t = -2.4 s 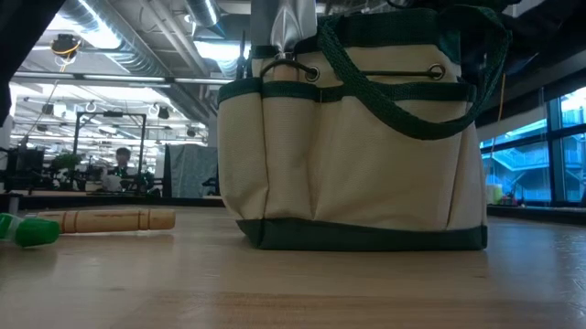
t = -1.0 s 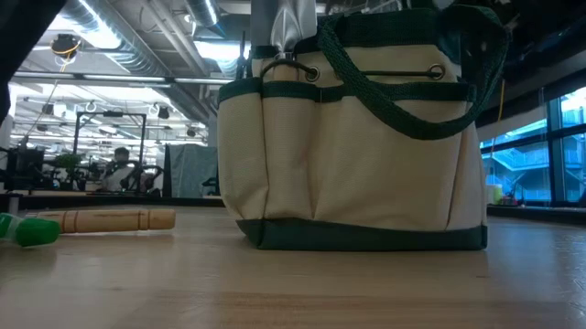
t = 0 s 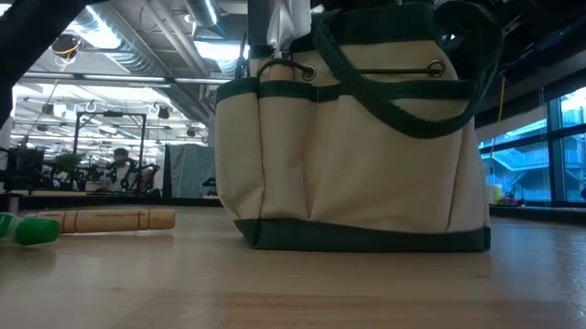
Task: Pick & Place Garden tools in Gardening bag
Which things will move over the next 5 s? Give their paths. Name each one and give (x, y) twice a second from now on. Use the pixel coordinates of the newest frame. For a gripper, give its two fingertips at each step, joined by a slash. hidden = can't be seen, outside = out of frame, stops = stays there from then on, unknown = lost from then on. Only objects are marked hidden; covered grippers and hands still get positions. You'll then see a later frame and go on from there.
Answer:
beige and green gardening bag: (355, 135) (359, 135) (363, 135) (385, 136) (406, 137) (433, 139) (448, 140) (448, 140) (452, 139) (457, 138) (462, 137)
robot's left gripper: (382, 9)/(386, 6) (388, 39)/(392, 37) (413, 57)/(417, 55) (426, 56)/(430, 54) (435, 55)/(440, 53) (449, 51)/(453, 49) (460, 49)/(466, 44) (467, 34)/(473, 28) (473, 26)/(476, 24) (478, 20)/(481, 18) (470, 29)/(472, 27)
robot's right gripper: outside/(467, 28) outside/(471, 24) outside/(471, 24) outside/(476, 41) (512, 50)/(468, 93) (484, 87)/(458, 110) (489, 116)/(480, 122) (471, 113)/(464, 117) (464, 111)/(454, 117) (466, 89)/(437, 110) (540, 92)/(491, 124)

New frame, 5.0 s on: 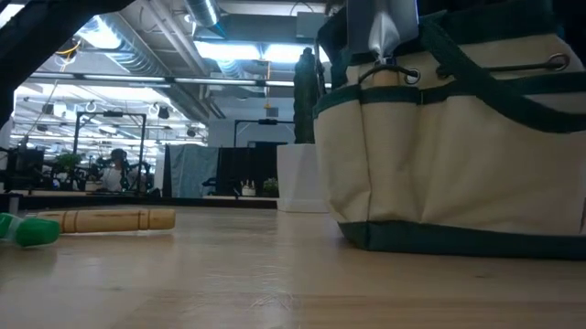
beige and green gardening bag: (462, 137) (463, 137) (463, 137) (446, 135) (439, 133) stops
robot's left gripper: (470, 29)/(472, 27) (470, 30)/(471, 28) (469, 25)/(471, 23) (437, 43)/(439, 41) (429, 48)/(431, 47) (454, 33)/(462, 26) (458, 36)/(487, 9) (467, 38)/outside (502, 9)/outside (508, 5)/outside outside
robot's right gripper: (540, 92)/(491, 124) (525, 56)/(480, 92) (575, 91)/(529, 125) (561, 87)/(514, 126) outside/(540, 155) (569, 130)/(520, 167) (565, 129)/(517, 166) (568, 106)/(516, 146) outside/(536, 143) outside/(545, 128) outside/(545, 129)

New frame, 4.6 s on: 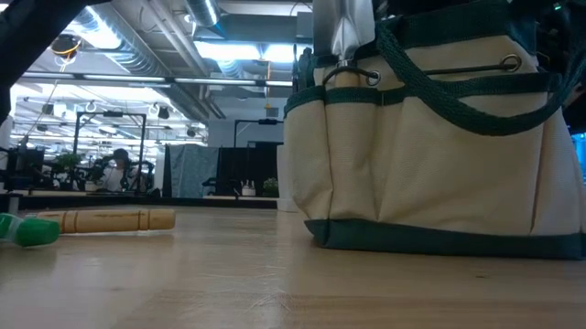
robot's left gripper: (499, 9)/outside outside outside (409, 34)/(410, 34) (398, 58)/(398, 58) (383, 89)/(383, 89) (433, 101)/(433, 100) (423, 99)/(423, 98) (451, 67)/(451, 67) (478, 43)/(478, 43) (482, 44)/(482, 44)
robot's right gripper: outside/(545, 128) outside/(544, 129) outside outside/(561, 47) (558, 17)/(519, 66) (517, 25)/(516, 26) (474, 60)/(474, 60) (454, 67)/(454, 68) (469, 59)/(469, 59) (500, 49)/(500, 49) (526, 69)/(526, 69)

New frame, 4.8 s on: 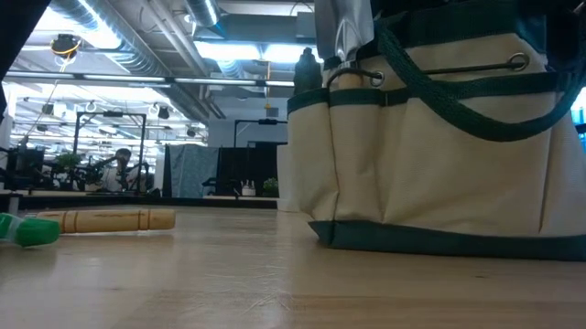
robot's left gripper: (487, 39)/(487, 38) (471, 34)/(471, 33) (433, 64)/(433, 63) (454, 65)/(454, 65) (468, 57)/(469, 57) (494, 60)/(494, 60) (475, 68)/(476, 68) (443, 45)/(444, 44) (378, 70)/(378, 69) (326, 91)/(326, 91) (338, 96)/(339, 96)
robot's right gripper: (526, 64)/(526, 64) (538, 63)/(538, 63) (539, 46)/(539, 46) (480, 48)/(480, 48) (488, 60)/(488, 60) (503, 63)/(503, 63) (523, 71)/(523, 71) (522, 83)/(522, 83) (546, 118)/(546, 118) (549, 100)/(549, 100) outside

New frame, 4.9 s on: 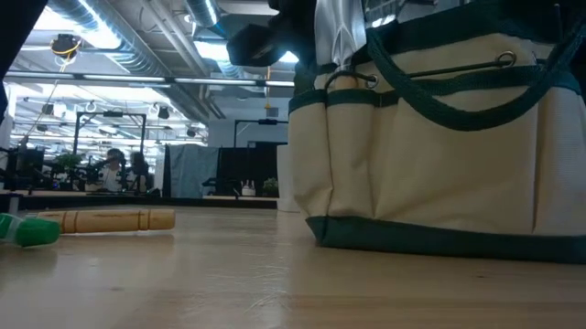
beige and green gardening bag: (439, 133) (419, 135) (391, 139) (370, 142) stops
robot's left gripper: (338, 96)/(338, 96) (341, 95)/(341, 95) (311, 85)/(311, 85) (297, 46)/(298, 46) (293, 14)/(293, 14) outside outside outside outside outside (214, 32)/(215, 32)
robot's right gripper: outside (563, 149)/(562, 149) (489, 157)/(489, 157) (476, 160)/(476, 160) (479, 114)/(479, 114) outside outside outside outside outside outside

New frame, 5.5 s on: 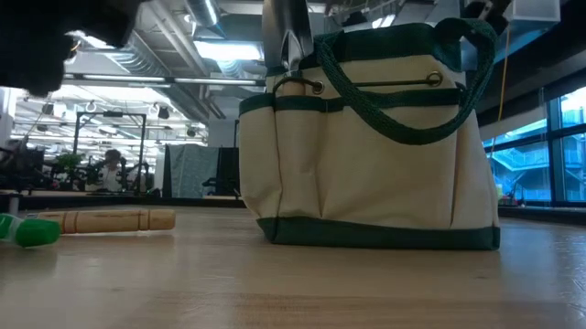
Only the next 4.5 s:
robot's left gripper: (48, 90)/(48, 90) (8, 169)/(4, 167) (75, 191)/(56, 177) (54, 236)/(29, 230) (62, 237)/(44, 234) (73, 236)/(63, 235) (68, 235)/(65, 234) (85, 72)/(86, 57) outside outside

